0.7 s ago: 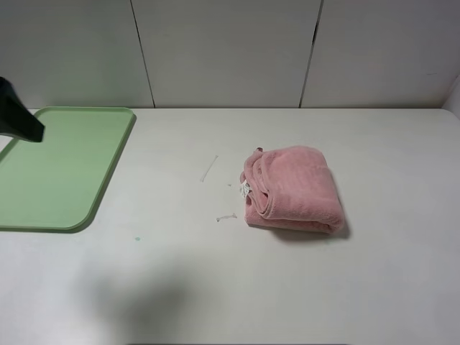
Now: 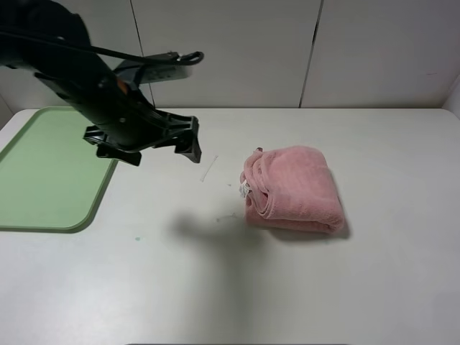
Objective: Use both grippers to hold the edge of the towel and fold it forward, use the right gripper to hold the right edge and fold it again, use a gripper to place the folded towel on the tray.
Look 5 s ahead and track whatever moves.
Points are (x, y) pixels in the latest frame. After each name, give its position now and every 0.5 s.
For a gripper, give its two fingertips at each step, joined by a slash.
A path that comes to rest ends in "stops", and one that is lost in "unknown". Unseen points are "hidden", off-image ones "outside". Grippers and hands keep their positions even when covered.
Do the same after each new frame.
folded pink towel: (293, 190) (293, 190) (293, 190) (295, 190) (297, 191) (294, 191) (284, 193) (245, 180) (194, 163) (148, 152) (103, 147)
black gripper: (137, 165)/(197, 162) (196, 173)/(253, 173) (230, 185)/(285, 183) (244, 196)/(294, 194) (252, 197)/(286, 195) (259, 195)/(278, 195) (252, 190)/(264, 190) (220, 159)/(234, 161) (173, 138)/(190, 141) (126, 127)/(145, 131) (79, 123)/(100, 128)

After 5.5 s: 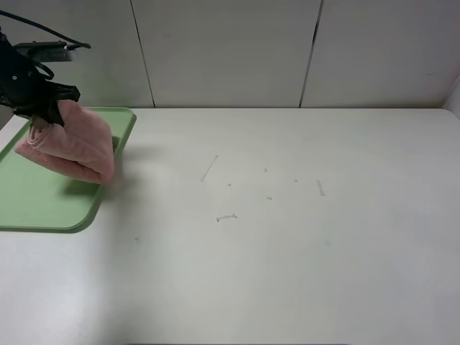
folded pink towel: (70, 144) (52, 147) (49, 159) stops
black gripper: (39, 122)/(61, 126) (22, 122)/(46, 127) (3, 137)/(59, 135) (0, 135)/(49, 134) (0, 124)/(34, 122) outside outside outside outside outside outside

